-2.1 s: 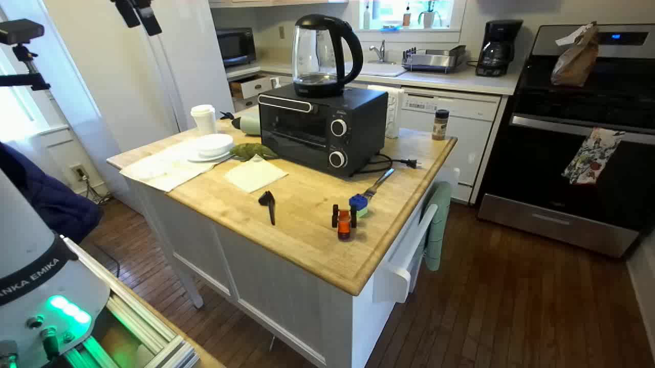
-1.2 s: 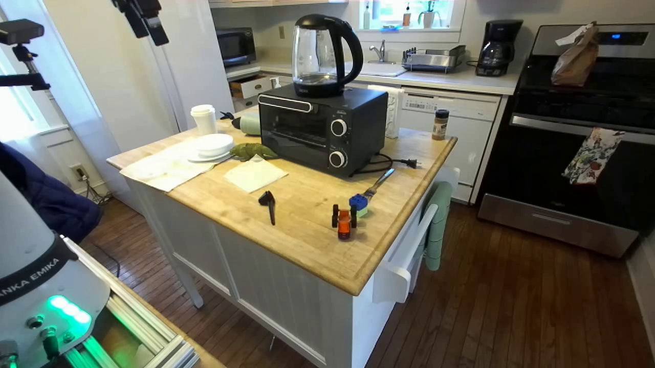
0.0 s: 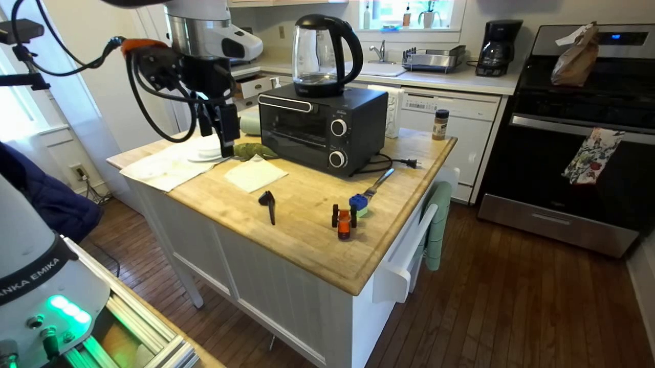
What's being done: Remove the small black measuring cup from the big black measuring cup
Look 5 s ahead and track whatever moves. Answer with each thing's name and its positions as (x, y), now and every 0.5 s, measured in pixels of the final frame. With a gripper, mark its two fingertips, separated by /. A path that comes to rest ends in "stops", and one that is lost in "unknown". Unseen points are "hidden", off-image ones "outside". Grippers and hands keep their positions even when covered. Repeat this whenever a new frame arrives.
gripper: (229, 156)/(210, 136) (229, 154)/(210, 135) (229, 154)/(210, 135) (252, 178)/(234, 156) (268, 187)/(248, 160) (275, 190)/(254, 163) (275, 201)/(252, 176) (285, 206)/(259, 186) (284, 206)/(258, 186) (288, 199)/(260, 180) (281, 192)/(255, 172)

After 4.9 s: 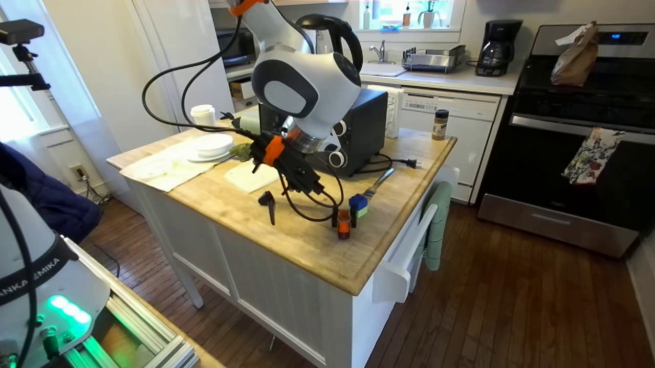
gripper: (284, 192)/(257, 172) (276, 193)/(253, 174) (274, 192)/(259, 180) (272, 191)/(264, 185) (270, 189)/(267, 187) (269, 188)/(269, 188) (272, 188)/(272, 188) (277, 188)/(276, 188) (283, 192)/(268, 181) (283, 193)/(263, 177) (274, 190)/(267, 185)

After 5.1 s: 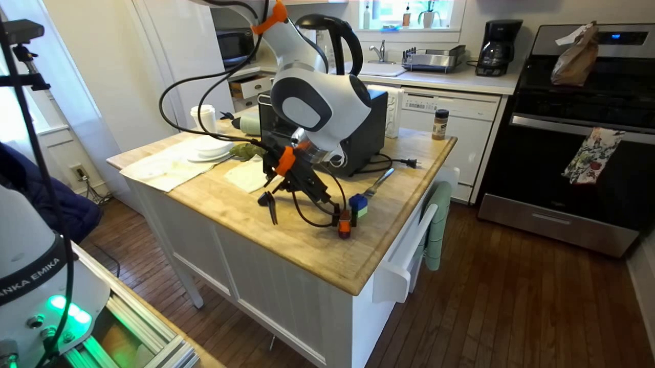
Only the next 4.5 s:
small black measuring cup: (270, 204) (272, 204) (276, 203) (281, 203) (286, 197) (290, 195) stops
orange toy tractor: (344, 221) (345, 221) (347, 221) (350, 221) (352, 221) stops
gripper: (274, 191)/(267, 185) (273, 193)/(266, 187) (270, 190)/(270, 190) (273, 189)/(273, 188) (281, 182)/(281, 182) (285, 180)/(285, 180) (292, 184)/(284, 177) (304, 175)/(282, 157) (305, 164)/(277, 143) (310, 153)/(281, 132)

